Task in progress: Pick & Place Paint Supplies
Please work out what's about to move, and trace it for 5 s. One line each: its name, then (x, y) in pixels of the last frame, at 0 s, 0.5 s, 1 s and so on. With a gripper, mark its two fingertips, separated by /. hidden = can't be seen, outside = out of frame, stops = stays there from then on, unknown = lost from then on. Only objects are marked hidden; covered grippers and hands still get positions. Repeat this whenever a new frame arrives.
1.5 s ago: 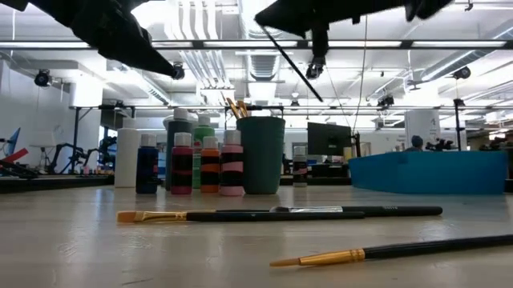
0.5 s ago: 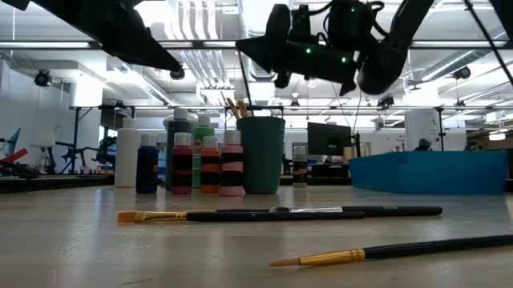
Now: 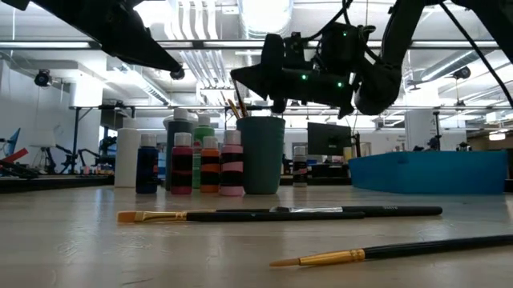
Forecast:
slim black paintbrush: (244, 113) (248, 125) (251, 137) (255, 145) stops
robot's left gripper: (179, 70)/(177, 67) (179, 70)/(177, 67) (179, 70)/(177, 67) (179, 70)/(177, 67) (179, 70)/(177, 67) (175, 66)/(166, 56) (160, 77)/(139, 60) (124, 149)/(100, 141) (131, 176)/(109, 173) (136, 189)/(116, 190) (139, 201)/(121, 204)
robot's right gripper: (232, 72)/(232, 72) (240, 92)/(240, 92) (240, 101)/(240, 101) (241, 77)/(245, 83) (275, 18)/(275, 24) outside (308, 13)/(308, 14) (312, 28)/(312, 28) (313, 33)/(313, 33) stops

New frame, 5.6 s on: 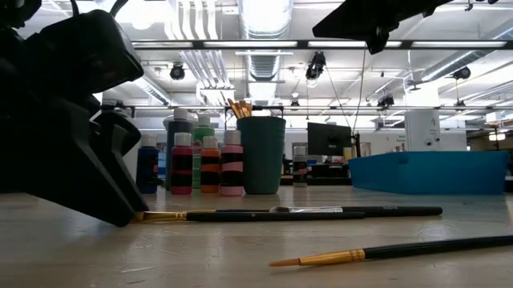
flat paintbrush with gold ferrule: (240, 216) (247, 218) (220, 151) (193, 85) (191, 50) (203, 54) (212, 57) (220, 54) (229, 53) (243, 62) (259, 41)
robot's left gripper: (136, 223)/(124, 228) (126, 229)/(125, 229) (115, 179)/(114, 179) (100, 111)/(100, 111) (128, 28)/(128, 28) (151, 33)/(151, 33) (161, 31)/(161, 31) (180, 19)/(180, 20) (179, 20)/(179, 20) (188, 10)/(177, 18) (167, 28)/(155, 32)
robot's right gripper: (313, 34)/(313, 34) (313, 34)/(313, 34) (313, 34)/(313, 34) (294, 26)/(294, 29) outside (216, 0)/(217, 34) (200, 11)/(203, 48) (198, 20)/(201, 45) (200, 34)/(200, 36) (206, 40)/(206, 41) (243, 28)/(243, 29)

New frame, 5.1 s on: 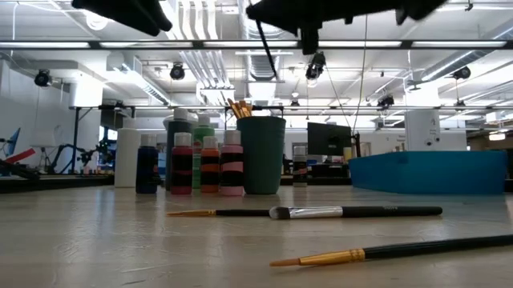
flat paintbrush with gold ferrule: (262, 34) (259, 57) (253, 93) (254, 112) (255, 123) (256, 131) (255, 140) (254, 145) stops
robot's left gripper: (171, 29)/(161, 32) (189, 1)/outside outside outside outside outside outside (188, 8)/(184, 4) (181, 44)/(174, 37) (165, 86)/(154, 80) (157, 131)/(139, 129)
robot's right gripper: (248, 14)/(249, 15) (253, 40)/(253, 40) (246, 76)/(246, 76) (245, 90)/(245, 90) (246, 109)/(246, 109) (247, 112)/(247, 112) (244, 109)/(247, 112) (250, 67)/(254, 73) (284, 20)/(285, 23) (290, 22)/(290, 22) (290, 23)/(290, 23)

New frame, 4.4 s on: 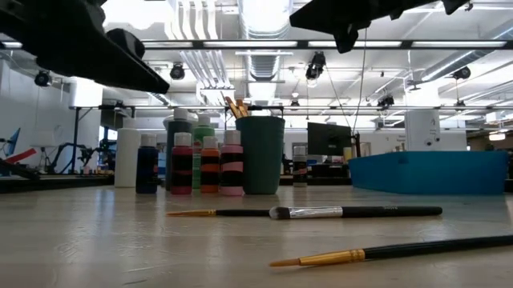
fine-tipped paintbrush with gold ferrule: (258, 213) (258, 213) (258, 213) (258, 213) (258, 213) (259, 213) (262, 213) (258, 206) (261, 194) (264, 180) (264, 180)
robot's left gripper: (167, 88)/(156, 83) (160, 123)/(144, 120) (175, 169)/(161, 175) (178, 209)/(166, 218) (187, 220)/(179, 225) (171, 234)/(167, 237) (174, 217)/(174, 218) (177, 201)/(177, 201) (181, 172)/(181, 172) (191, 149)/(191, 149) (187, 152)/(187, 152)
robot's right gripper: (290, 22)/(290, 23) (290, 23)/(290, 23) (289, 21)/(289, 22) (289, 21)/(289, 21) (289, 21)/(289, 21) (289, 21)/(289, 21) (289, 22)/(289, 22) (282, 84)/(282, 84) (246, 93)/(246, 104) (219, 154)/(224, 162) (218, 173)/(219, 174)

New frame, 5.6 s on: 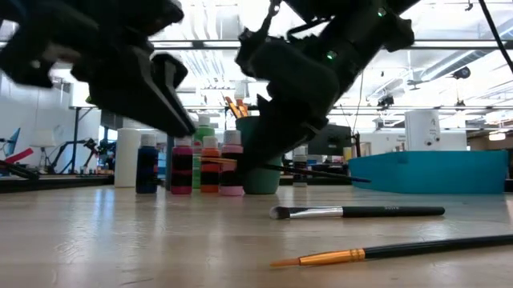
fine-tipped paintbrush with gold ferrule: (278, 168) (293, 69) (265, 51) (251, 90) (247, 114) (249, 130) (250, 135) (251, 139) stops
robot's left gripper: (195, 131)/(189, 132) (197, 73)/(196, 70) (202, 54)/(204, 51) (201, 46)/(203, 42) (200, 38)/(202, 33) (200, 38)/(202, 33) (200, 38)/(202, 33) (200, 38)/(202, 32) (200, 38)/(202, 31) (199, 42)/(201, 35) (199, 43)/(201, 35)
robot's right gripper: (242, 168)/(242, 168) (263, 47)/(263, 47) (251, 27)/(251, 27) (236, 66)/(237, 66) (234, 88)/(234, 88) (233, 102)/(233, 102) (233, 103)/(234, 104) (233, 93)/(238, 98) (247, 42)/(251, 48) (255, 45)/(256, 47) (254, 38)/(254, 38)

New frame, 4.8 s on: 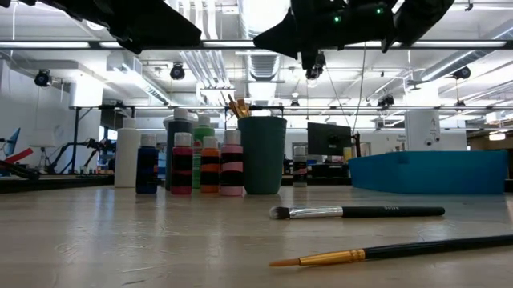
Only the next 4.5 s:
makeup brush with silver ferrule: (358, 212) (358, 212) (358, 212) (358, 212) (358, 212) (358, 211) (307, 148) (257, 119) (243, 123) (240, 94)
robot's left gripper: (199, 43)/(201, 35) (199, 40)/(196, 27) (209, 99)/(204, 90) (257, 172)/(256, 173) (275, 209)/(279, 215) (278, 211)/(279, 212) (228, 131)/(228, 131) (191, 112)/(191, 112) (176, 108)/(176, 108) (183, 64)/(183, 64)
robot's right gripper: (254, 42)/(255, 43) (257, 31)/(257, 31) (283, 48)/(283, 48) (285, 44)/(285, 44) (287, 46)/(287, 47) (288, 48)/(288, 48) (318, 81)/(318, 81) (301, 70)/(301, 72) (287, 59)/(285, 74) (251, 54)/(249, 80)

